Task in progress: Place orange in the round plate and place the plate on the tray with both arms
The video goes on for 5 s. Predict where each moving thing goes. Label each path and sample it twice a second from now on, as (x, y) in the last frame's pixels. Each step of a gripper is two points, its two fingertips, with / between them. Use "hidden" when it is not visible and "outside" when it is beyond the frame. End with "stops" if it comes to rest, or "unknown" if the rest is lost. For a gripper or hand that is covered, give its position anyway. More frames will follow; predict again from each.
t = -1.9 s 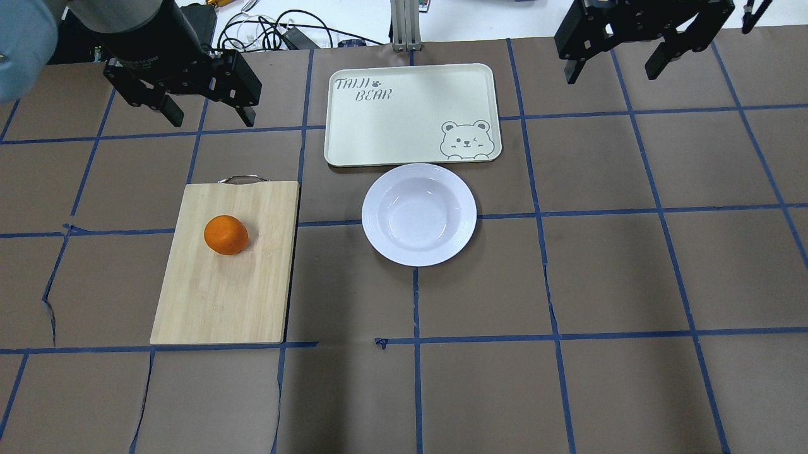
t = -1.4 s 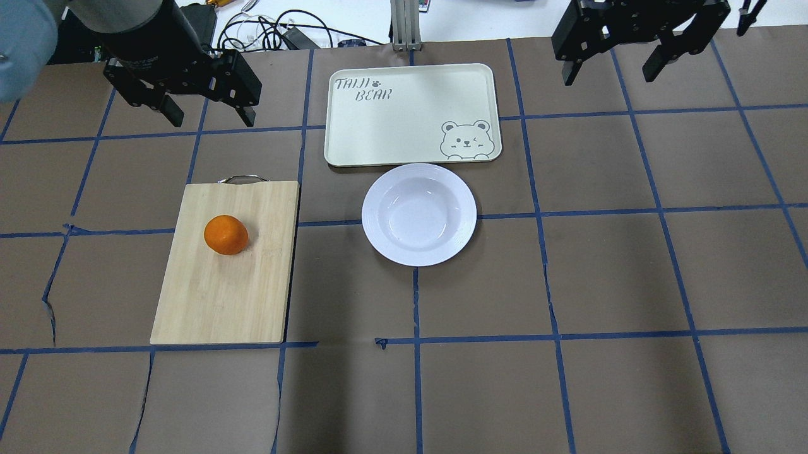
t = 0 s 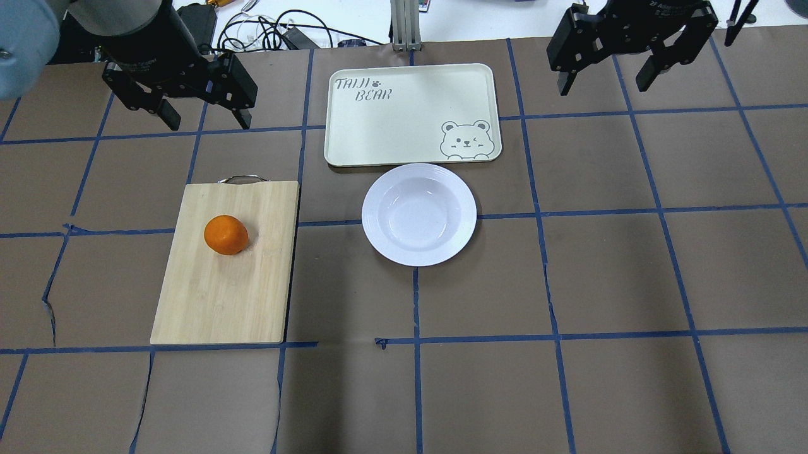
orange: (226, 235) (226, 235) (226, 235) (226, 233) (225, 231) (273, 213) (347, 194) (402, 198) (421, 208) (423, 212) (424, 214)
robot's left gripper: (179, 125)/(244, 123) (186, 162)/(243, 157) (197, 206)/(246, 200) (200, 228)/(246, 225) (206, 237)/(245, 234) (231, 216)/(265, 211) (325, 198)/(359, 187) (398, 208)/(431, 194) (398, 222)/(438, 205) (367, 200)/(413, 183) (313, 162)/(371, 148)

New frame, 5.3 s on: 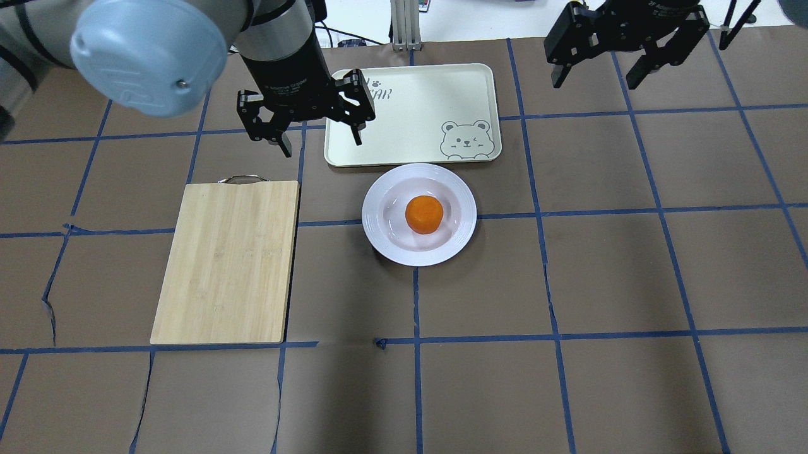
orange: (424, 214) (424, 214) (424, 214) (424, 214) (424, 214) (424, 214) (424, 214) (422, 214) (417, 213) (392, 223) (385, 212)
round white plate: (419, 214) (419, 214) (419, 214) (419, 214) (419, 214) (419, 214) (419, 214) (417, 214) (412, 213) (404, 208) (406, 198)
robot's left gripper: (272, 147)/(337, 137) (216, 145)/(283, 138) (211, 147)/(276, 140) stops
robot's right gripper: (537, 71)/(601, 78) (472, 113)/(518, 128) (458, 167)/(489, 183) (461, 190)/(485, 204) (456, 206)/(478, 219) (454, 214)/(476, 226) (445, 225)/(466, 236) (430, 236)/(450, 245) (426, 242)/(440, 247) (431, 242)/(433, 242) (430, 228)/(432, 229)

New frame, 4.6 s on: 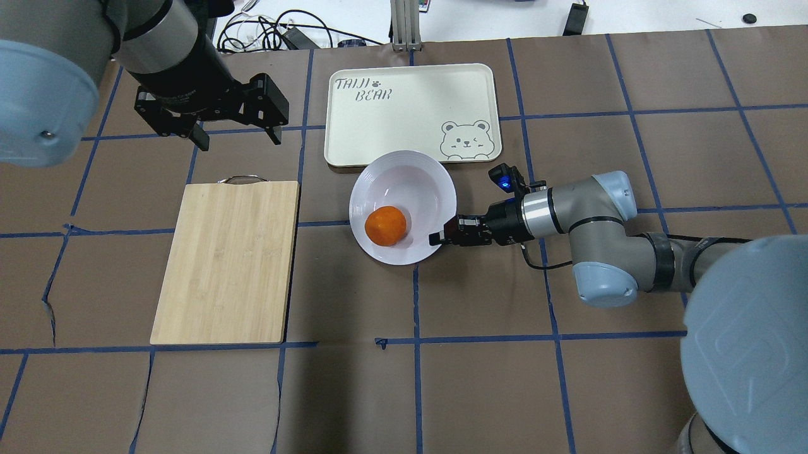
orange: (386, 226) (385, 207) (393, 161) (412, 80) (397, 80) (390, 94) (391, 98) (393, 100) stops
round white plate: (403, 207) (406, 195) (417, 159) (430, 89) (413, 86) (405, 99) (405, 105) stops
robot's right gripper: (431, 239)/(433, 240) (430, 225)/(431, 226) (443, 169)/(444, 171) (450, 113)/(451, 115) (430, 110)/(431, 112) (425, 127)/(426, 128) (424, 129)/(429, 138) (440, 115)/(452, 133) (497, 106)/(521, 125) (534, 116)/(574, 128) (571, 118)/(629, 121)

